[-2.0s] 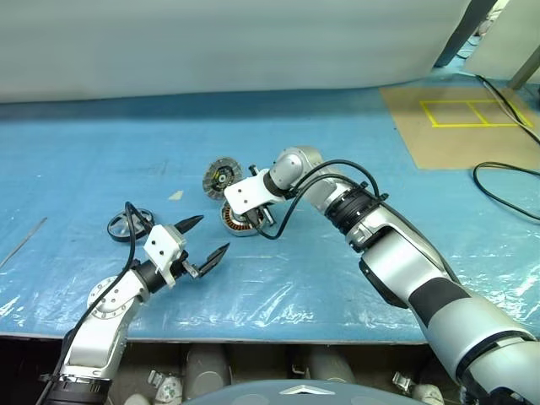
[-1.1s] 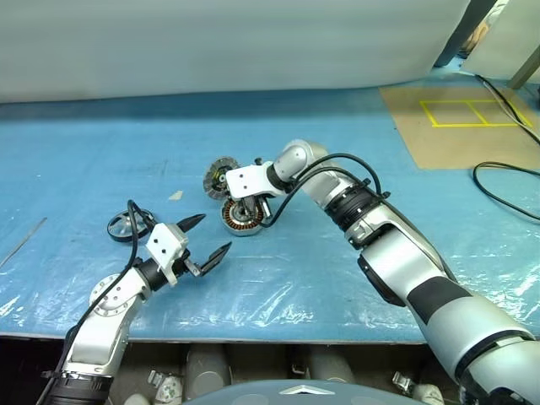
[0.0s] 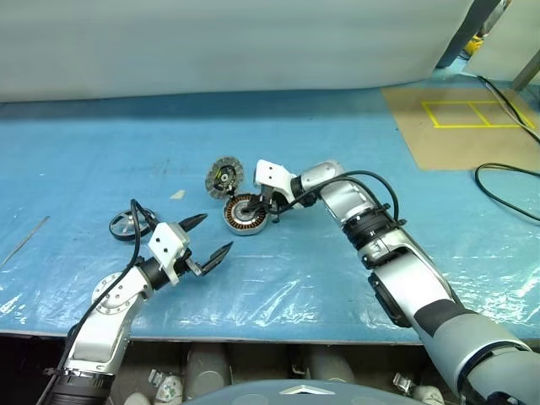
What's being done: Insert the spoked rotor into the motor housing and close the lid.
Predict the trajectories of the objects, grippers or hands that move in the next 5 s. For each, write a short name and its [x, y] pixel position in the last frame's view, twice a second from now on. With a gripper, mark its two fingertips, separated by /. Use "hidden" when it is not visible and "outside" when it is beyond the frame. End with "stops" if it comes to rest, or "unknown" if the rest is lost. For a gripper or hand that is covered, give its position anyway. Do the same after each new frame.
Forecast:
spoked rotor: [131, 225] [131, 225] [131, 225] [131, 225] [131, 225] [131, 225] [131, 225] [132, 225] [132, 225] [133, 225] [142, 218]
left gripper: [208, 214]/[233, 241] [208, 213]/[233, 240] [197, 213]/[223, 240] [187, 213]/[213, 240] [161, 214]/[177, 238] [137, 210]/[145, 230] [122, 208]/[125, 225] [127, 210]/[130, 226] [129, 213]/[131, 228] [132, 216]/[134, 231] [141, 209]/[141, 222]
right gripper: [241, 212]/[241, 209] [235, 202]/[235, 199] [237, 205]/[237, 202] [239, 208]/[239, 205] [241, 210]/[241, 207] [241, 214]/[241, 211] [241, 216]/[241, 213] [242, 216]/[242, 213] [242, 216]/[242, 213] [242, 216]/[242, 213] [244, 207]/[244, 205]

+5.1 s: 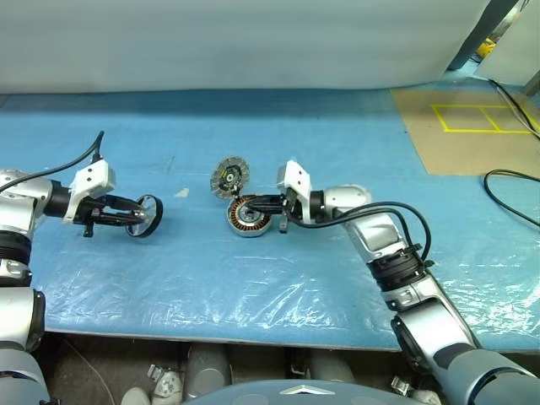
spoked rotor: [144, 216] [180, 215] [220, 209] [244, 206] [244, 207] [243, 207] [243, 208] [246, 210] stops
left gripper: [143, 208]/[143, 220] [178, 207]/[179, 219] [218, 201]/[218, 213] [241, 198]/[243, 209] [241, 199]/[242, 210] [241, 199]/[241, 211] [242, 199]/[242, 211] [248, 197]/[248, 204] [254, 195]/[255, 198] [253, 199]/[254, 201] [235, 201]/[237, 204]
right gripper: [245, 205]/[245, 202] [260, 207]/[260, 204] [275, 211]/[275, 208] [284, 213]/[284, 210] [285, 212]/[285, 210] [286, 212]/[286, 209] [287, 211]/[287, 208] [286, 209]/[286, 206] [286, 207]/[286, 205] [285, 205]/[285, 203] [282, 201]/[282, 198]

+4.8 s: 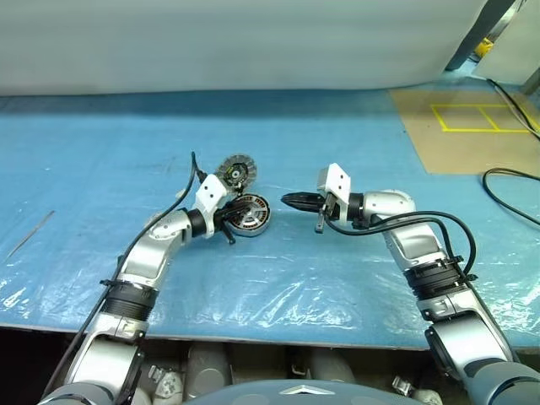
round metal motor lid: [236, 174] [236, 174] [240, 173] [248, 187] [257, 202] [259, 203] [254, 205] [250, 208] [248, 208] [242, 207] [241, 209]
left gripper: [251, 202]/[253, 205] [211, 199]/[212, 202] [224, 173]/[226, 175] [238, 194]/[239, 197] [253, 215]/[253, 218] [248, 209]/[248, 212] [227, 219]/[228, 222] [209, 226]/[211, 229] [208, 224]/[209, 226] [203, 229]/[205, 232] [201, 231]/[203, 234]
right gripper: [281, 200]/[281, 197] [283, 202]/[283, 200] [292, 220]/[292, 218] [293, 209]/[293, 206] [294, 198]/[294, 195] [275, 200]/[277, 193] [255, 209]/[261, 189] [238, 216]/[248, 186] [232, 217]/[240, 187] [225, 213]/[234, 188] [225, 216]/[234, 191]

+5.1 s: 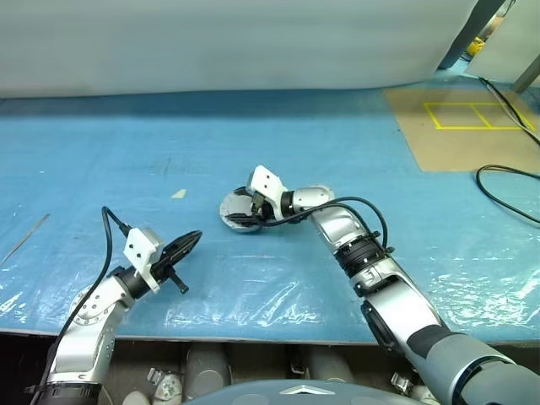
left gripper: [201, 231]/[202, 234] [203, 232]/[205, 235] [205, 233]/[207, 235] [207, 233]/[208, 235] [211, 230]/[213, 232] [212, 227]/[214, 229] [214, 226]/[216, 229] [216, 226]/[218, 229] [217, 226]/[219, 228] [217, 223]/[218, 225] [216, 219]/[217, 222]

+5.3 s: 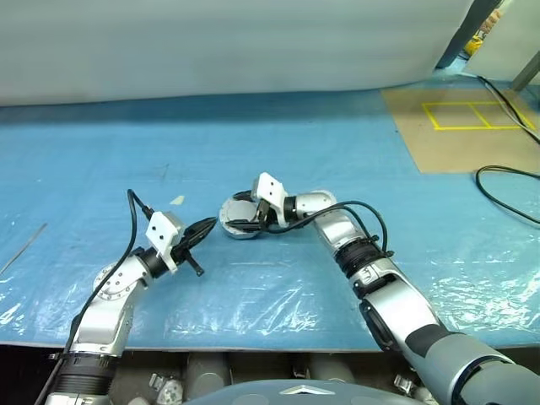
round metal motor lid: [240, 216] [241, 217] [242, 216] [244, 216] [243, 217] [242, 219] [242, 221] [242, 224] [240, 227] [238, 226] [237, 219]
left gripper: [215, 218]/[217, 220] [214, 221]/[216, 223] [212, 224]/[214, 227] [210, 228]/[212, 230] [211, 226]/[213, 229] [212, 225]/[214, 227] [212, 229]/[214, 231] [211, 240]/[213, 243] [208, 247]/[210, 250] stops
right gripper: [225, 223]/[232, 197] [226, 224]/[232, 198] [227, 224]/[233, 198] [229, 224]/[235, 198] [228, 225]/[234, 199] [227, 226]/[232, 200] [227, 229]/[232, 202] [228, 234]/[231, 207] [227, 238]/[228, 210] [225, 236]/[225, 208] [225, 229]/[225, 200]

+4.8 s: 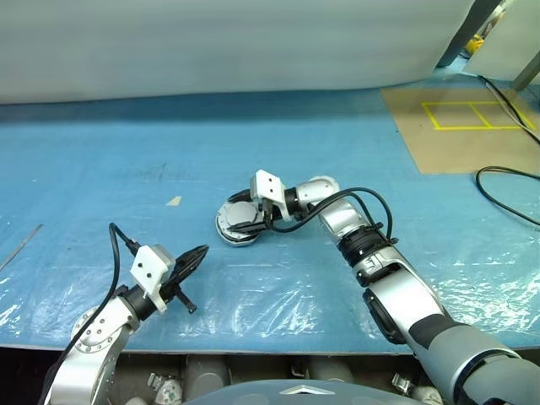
round metal motor lid: [240, 219] [234, 219] [235, 219] [235, 219] [235, 218] [235, 217] [235, 218] [235, 219] [233, 219] [230, 219] [229, 219]
left gripper: [208, 246]/[209, 248] [210, 249]/[212, 251] [210, 249]/[212, 251] [210, 248]/[212, 251] [210, 245]/[211, 248] [209, 242]/[211, 245] [208, 229]/[210, 231] [210, 231]/[212, 234] stops
right gripper: [227, 229]/[227, 200] [221, 229]/[223, 201] [222, 229]/[223, 201] [223, 229]/[224, 201] [221, 227]/[224, 200] [220, 225]/[224, 199] [222, 226]/[224, 200] [221, 227]/[224, 201] [219, 228]/[222, 201] [215, 228]/[220, 201] [213, 227]/[219, 201]

